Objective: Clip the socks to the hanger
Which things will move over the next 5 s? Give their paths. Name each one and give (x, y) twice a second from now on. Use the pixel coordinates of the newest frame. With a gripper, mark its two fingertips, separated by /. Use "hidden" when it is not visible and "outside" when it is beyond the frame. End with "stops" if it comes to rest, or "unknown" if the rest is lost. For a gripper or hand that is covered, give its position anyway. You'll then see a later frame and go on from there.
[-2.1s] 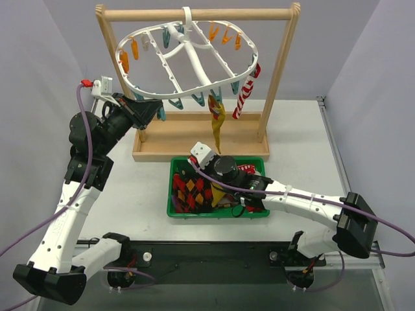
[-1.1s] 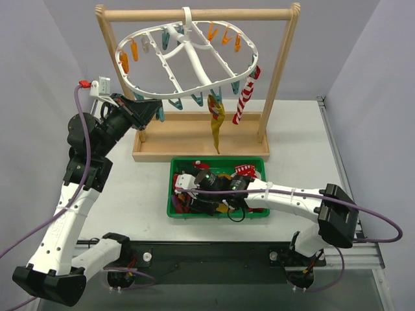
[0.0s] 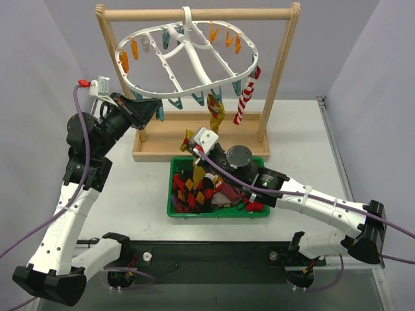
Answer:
mustard yellow sock: (195, 161) (179, 148) (175, 143) (172, 141) (172, 141) (170, 143) (171, 144) (186, 144) (201, 144) (215, 145) (228, 146)
mustard yellow sock: (217, 119) (218, 119) (217, 118) (219, 118) (217, 119) (217, 119) (218, 118) (222, 112) (226, 107) (231, 104) (236, 102)
red and white striped sock: (246, 95) (247, 94) (246, 95) (246, 95) (247, 93) (247, 93) (247, 93) (246, 88) (244, 83) (237, 75) (230, 68)
robot's left gripper: (158, 100)/(159, 100) (159, 99)/(159, 99) (159, 99)/(159, 99) (159, 99)/(159, 99) (159, 99)/(159, 99) (159, 99)/(159, 99) (158, 99)/(160, 99) (149, 109)/(163, 111) (128, 114)/(147, 115) (134, 121)/(154, 127) (150, 102)/(168, 112)
robot's right gripper: (189, 148)/(189, 148) (172, 138)/(172, 138) (167, 131)/(167, 131) (164, 130)/(164, 130) (164, 130)/(164, 130) (160, 128)/(160, 128) (159, 128)/(159, 128) (165, 127)/(165, 127) (192, 123)/(192, 123) (212, 120)/(212, 120) (225, 126)/(225, 126)

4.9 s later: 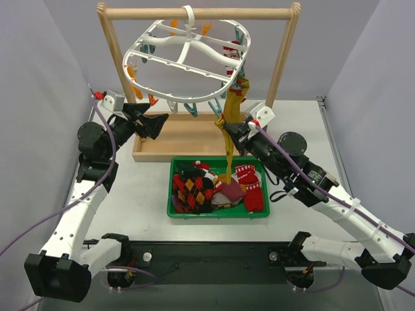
white round clip hanger: (187, 60) (188, 60) (190, 60) (189, 61) (188, 61) (193, 59) (195, 59) (193, 60) stops
red and white striped sock: (230, 68) (230, 69) (229, 70) (227, 69) (225, 69) (236, 64) (242, 62) (239, 64) (238, 65) stops
robot's left gripper: (149, 104)/(167, 113) (164, 93)/(180, 108) (170, 92)/(184, 105) (175, 91)/(183, 99) (177, 94)/(182, 99) (156, 105)/(172, 115) (172, 106)/(186, 119) (172, 95)/(189, 109) (175, 92)/(191, 106) (173, 90)/(191, 105) (174, 88)/(187, 99)
robot's right gripper: (225, 126)/(225, 126) (224, 129)/(224, 129) (231, 128)/(231, 128) (230, 131)/(230, 131) stops

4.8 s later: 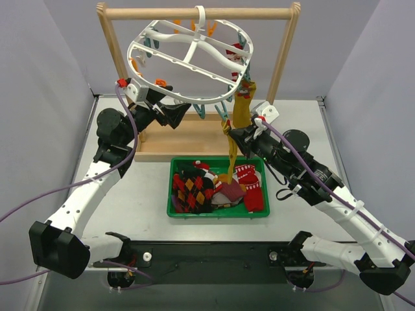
white round clip hanger: (191, 60) (190, 60) (190, 60) (191, 60) (190, 58) (181, 54) (191, 58) (195, 59) stops
mustard yellow sock: (231, 149) (231, 149) (229, 144) (225, 136) (224, 146) (204, 131) (236, 135) (242, 131) (236, 131) (227, 129) (229, 127)
mustard yellow sock: (243, 106) (238, 104) (236, 101) (236, 97) (232, 105) (221, 104) (242, 100) (240, 92) (238, 91) (233, 89) (236, 88)
red and white striped sock: (235, 67) (236, 67) (236, 66) (235, 64) (226, 66) (218, 62) (228, 59) (225, 55) stops
robot's left gripper: (172, 87)/(190, 102) (178, 91)/(183, 95) (178, 95)/(183, 99) (175, 105)/(179, 108) (178, 109)/(182, 113) (187, 113)/(190, 116) (202, 110)/(206, 114) (206, 111)/(210, 115) (205, 111)/(209, 115) (205, 114)/(212, 124) (188, 110)/(197, 123)
robot's right gripper: (229, 132)/(229, 132) (229, 133)/(229, 133) (229, 133)/(229, 133) (235, 132)/(244, 127) (218, 104)/(229, 96) (187, 108)/(195, 102) (189, 123)/(200, 111) (199, 123)/(212, 115) (200, 113)/(212, 107) (195, 111)/(201, 108) (198, 112)/(201, 111)

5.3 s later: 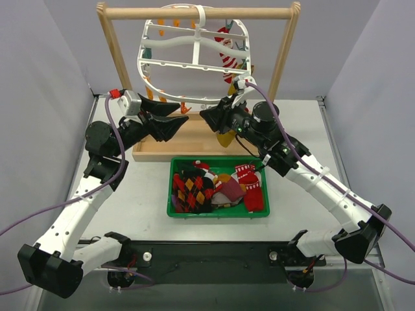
mustard yellow sock: (230, 126) (227, 122) (226, 120) (233, 122) (236, 119) (239, 118) stops
mustard yellow sock: (237, 87) (237, 84) (237, 82) (236, 84) (233, 83) (230, 83) (227, 83) (226, 84) (228, 84) (231, 84) (236, 86)
red and white striped sock: (227, 55) (225, 55) (224, 54) (217, 58) (211, 59) (208, 58) (207, 56) (208, 56) (211, 56) (215, 57) (221, 59)
robot's left gripper: (179, 104)/(188, 115) (170, 98)/(180, 106) (180, 101)/(189, 111) (184, 99)/(191, 106) (187, 98)/(192, 103) (186, 98)/(190, 102) (185, 101)/(189, 105) (184, 101)/(187, 104) (178, 98)/(190, 108) (187, 103)/(191, 106) (188, 100)/(189, 101)
robot's right gripper: (201, 112)/(204, 111) (205, 113)/(210, 111) (206, 112)/(210, 110) (208, 124)/(214, 121) (195, 125)/(201, 121) (182, 120)/(189, 114) (179, 112)/(186, 106) (182, 109)/(185, 107) (183, 111)/(185, 109) (183, 114)/(185, 112) (180, 117)/(186, 112)

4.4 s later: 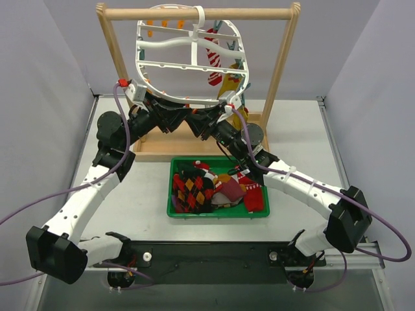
mustard yellow sock: (239, 118) (241, 118) (243, 117) (244, 117) (246, 115) (245, 115) (243, 115) (244, 112) (241, 114) (245, 115) (252, 114)
mustard yellow sock: (230, 84) (235, 86) (240, 88) (240, 89) (238, 87) (237, 84) (237, 87) (238, 91) (234, 84) stops
red and white striped sock: (213, 57) (220, 58) (226, 59) (227, 61) (218, 62) (214, 62) (217, 63) (214, 64) (208, 59) (213, 58) (215, 58)
robot's left gripper: (185, 102)/(191, 108) (188, 101)/(190, 103) (187, 99)/(188, 100) (186, 98)/(187, 99) (176, 98)/(190, 107) (182, 102)/(194, 116) (177, 101)/(189, 115) (158, 111)/(171, 122) (172, 100)/(183, 115) (184, 96)/(196, 113) (183, 88)/(196, 104)
robot's right gripper: (182, 114)/(184, 112) (181, 115)/(186, 111) (183, 118)/(187, 113) (184, 114)/(186, 112) (187, 112)/(189, 110) (186, 115)/(188, 113) (188, 120)/(190, 118) (186, 117)/(188, 115) (181, 122)/(183, 120) (191, 124)/(192, 122) (199, 122)/(201, 120)

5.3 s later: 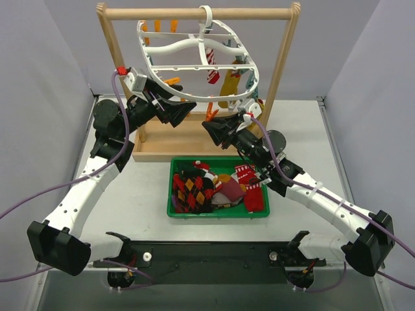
mustard yellow sock: (256, 114) (256, 112) (253, 113) (253, 113) (254, 113) (248, 115) (239, 118) (248, 116) (254, 113) stops
mustard yellow sock: (230, 84) (234, 82) (230, 82) (232, 83) (234, 82) (240, 81) (239, 81) (240, 81) (234, 82) stops
robot's left gripper: (182, 87)/(196, 101) (181, 86)/(195, 101) (180, 85)/(194, 100) (179, 85)/(193, 100) (178, 88)/(192, 103) (171, 92)/(186, 107) (171, 92)/(185, 107) (179, 98)/(191, 115) (194, 98)/(203, 122) (190, 93)/(201, 117) (189, 98)/(200, 121)
robot's right gripper: (203, 122)/(205, 120) (202, 122)/(207, 118) (213, 114)/(220, 109) (207, 113)/(214, 107) (207, 110)/(209, 109) (205, 111)/(211, 106) (206, 110)/(212, 105) (203, 110)/(210, 105) (203, 111)/(209, 105) (206, 109)/(213, 103) (207, 108)/(212, 104)

